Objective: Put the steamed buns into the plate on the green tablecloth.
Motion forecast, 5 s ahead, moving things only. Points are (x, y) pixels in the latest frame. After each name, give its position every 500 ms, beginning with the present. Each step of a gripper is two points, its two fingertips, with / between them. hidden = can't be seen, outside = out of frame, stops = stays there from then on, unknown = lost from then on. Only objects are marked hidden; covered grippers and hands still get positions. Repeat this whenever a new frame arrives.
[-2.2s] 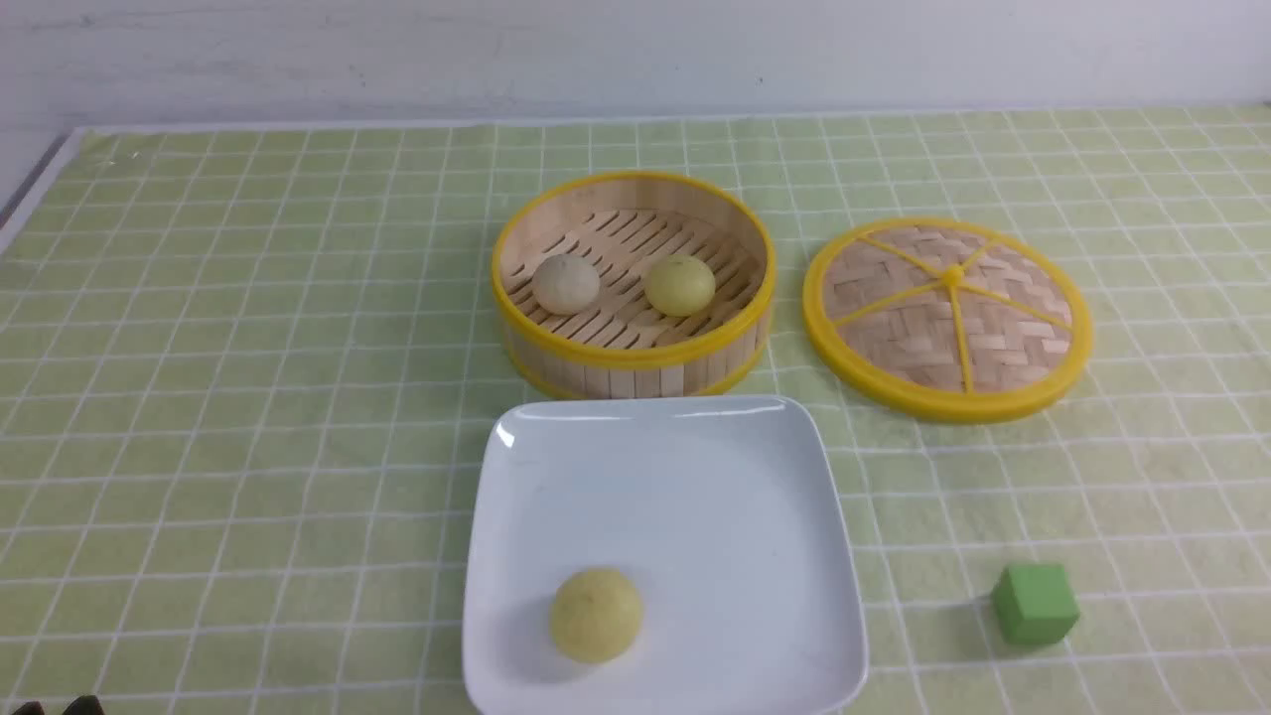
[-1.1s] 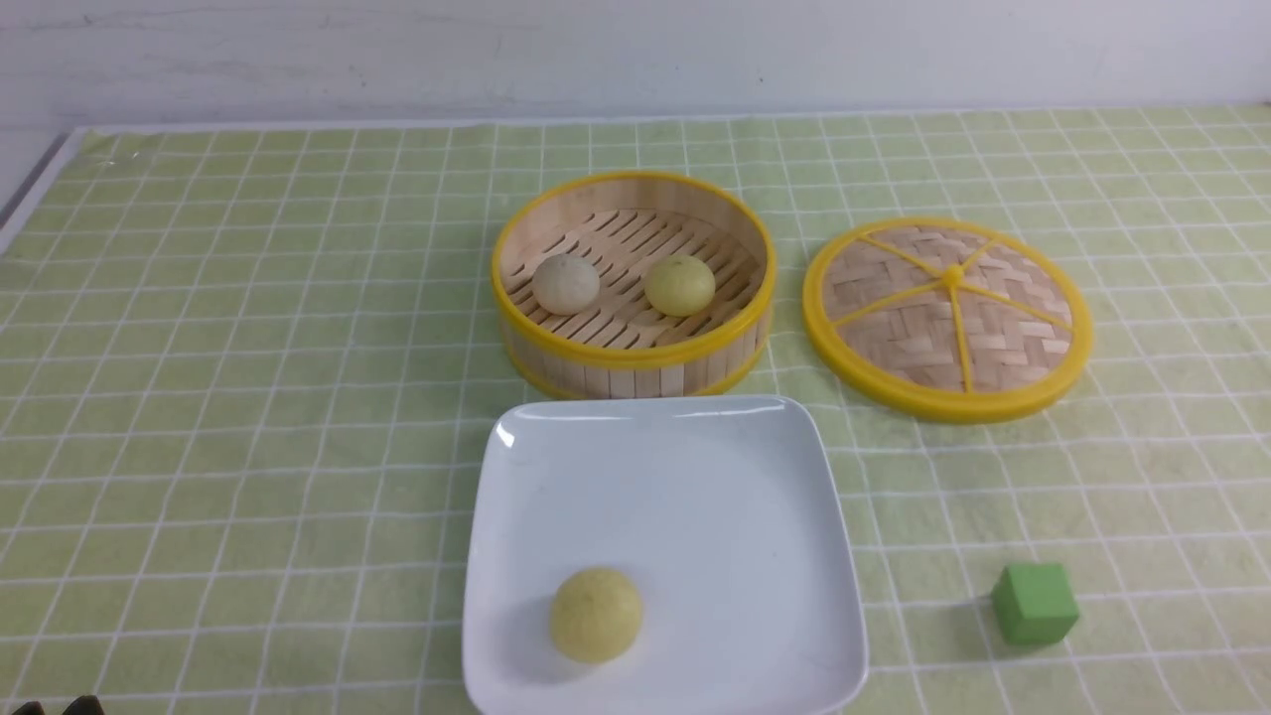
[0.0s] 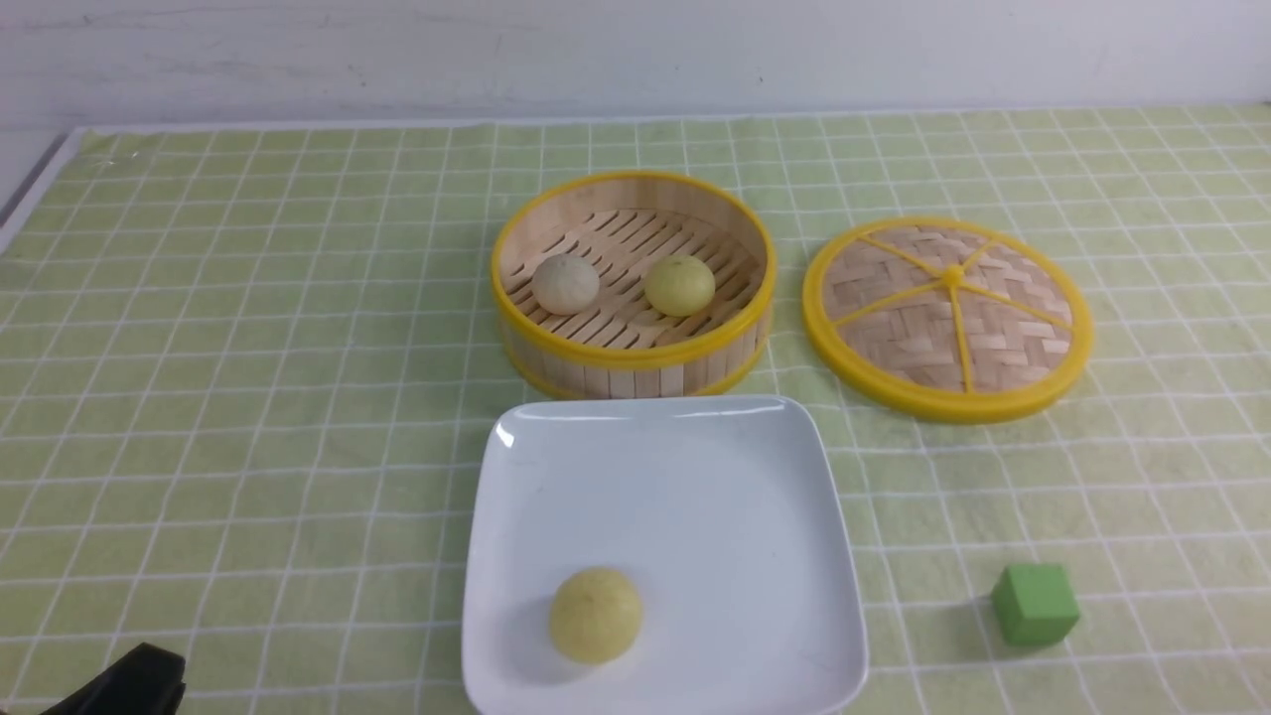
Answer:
yellow steamed bun: (679, 284) (679, 284) (679, 284) (679, 284) (678, 281) (701, 267) (741, 246) (719, 512) (721, 517) stops
white steamed bun: (566, 282) (566, 282) (566, 282) (566, 282) (563, 279) (562, 278) (562, 278) (562, 278) (562, 278) (562, 278) (547, 228)
robot's left gripper: (158, 683)/(158, 663) (212, 646)/(212, 646) (335, 675)/(338, 674) (333, 644)/(368, 629) (328, 655)/(376, 636) (328, 650)/(376, 630) (326, 636)/(374, 617) (321, 626)/(368, 607) (316, 576)/(358, 560) (440, 341)/(440, 341) (523, 228)/(570, 217)
robot's right gripper: outside outside (1150, 534)/(1158, 535) (775, 399)/(823, 390) (679, 320)/(733, 306) (671, 301)/(709, 287) (751, 245)/(753, 243) (715, 509)/(736, 499) (842, 354)/(888, 330) (1124, 647)/(1124, 647) outside

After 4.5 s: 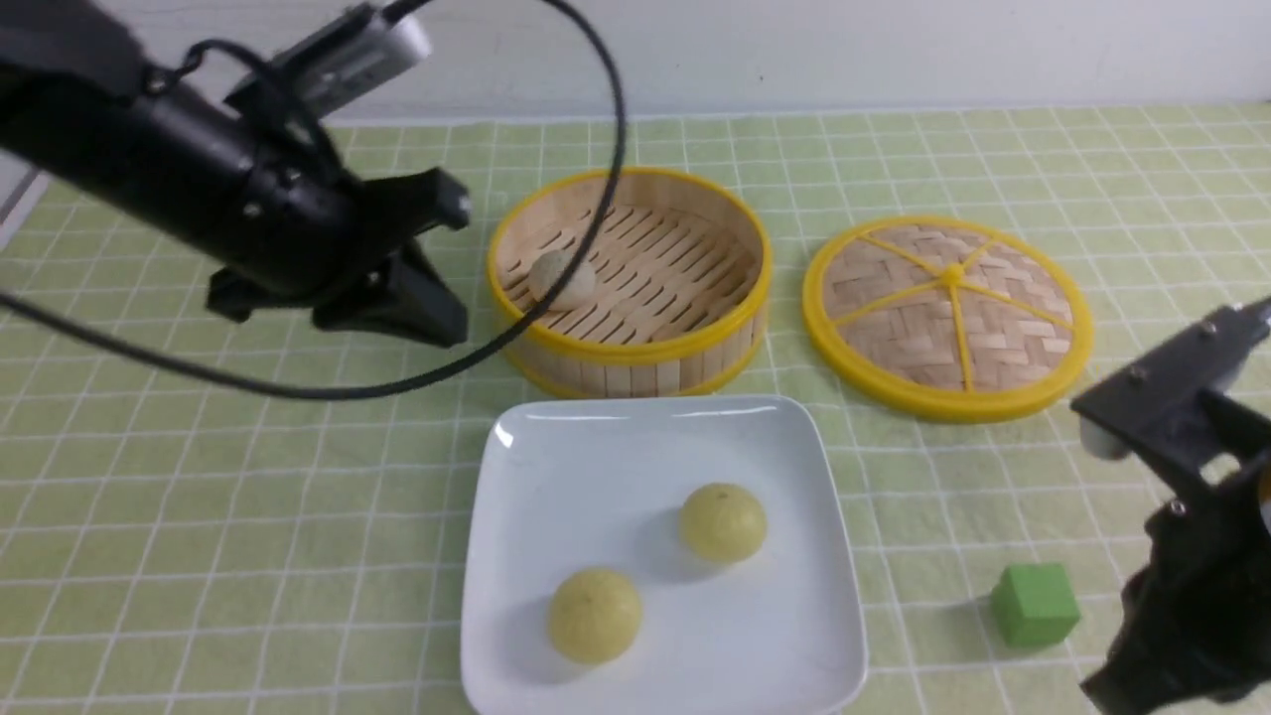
white steamed bun: (562, 278) (547, 228) (532, 177) (532, 202) (580, 470) (578, 509) stops
robot's left gripper: (440, 341)/(440, 341) (523, 228)/(570, 217) (540, 274)/(577, 270) (514, 59)/(518, 58) (566, 464)/(574, 465) (555, 468)/(622, 476) (553, 466)/(624, 475) (566, 455)/(593, 460) (508, 348)/(508, 348) (439, 320)/(439, 320) (114, 399)/(116, 400)
robot's right gripper: (1124, 647)/(1124, 647) outside outside (1119, 706)/(1122, 704) (1117, 705)/(1121, 701) outside outside outside outside outside outside

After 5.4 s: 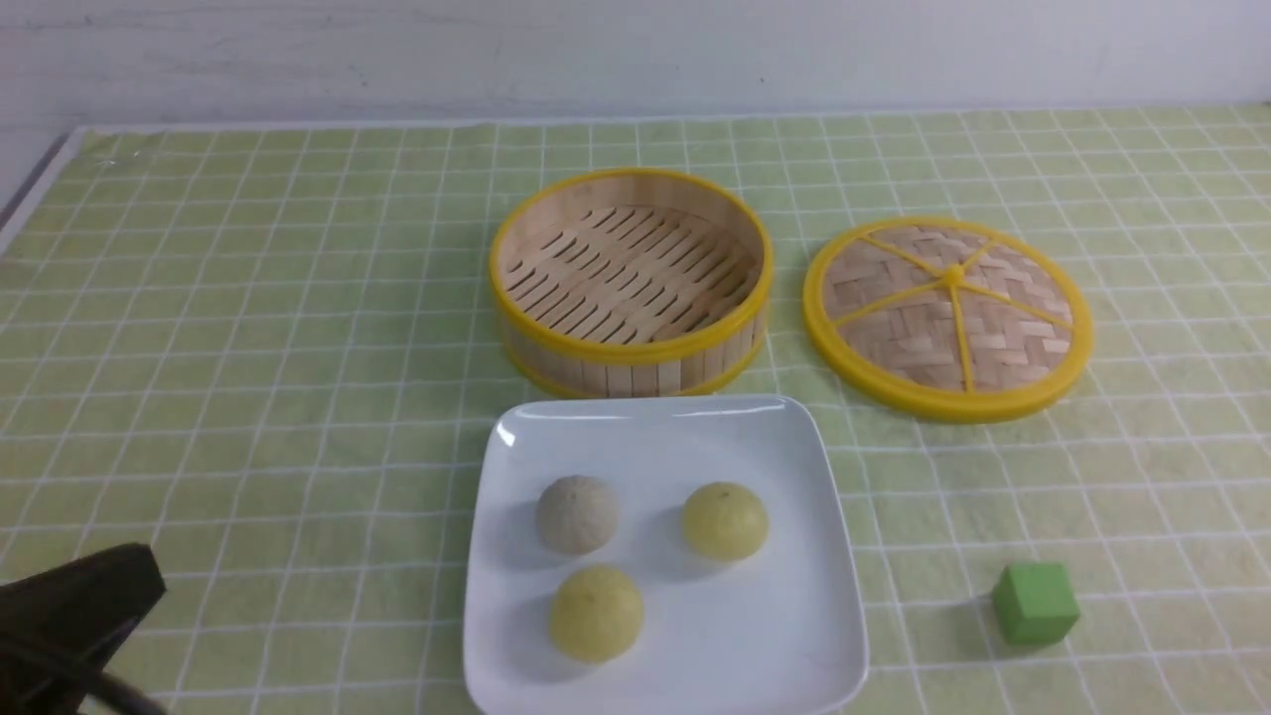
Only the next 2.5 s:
robot's left gripper: (132, 566)/(136, 566) (164, 635)/(171, 636) (122, 663)/(133, 665) outside outside outside

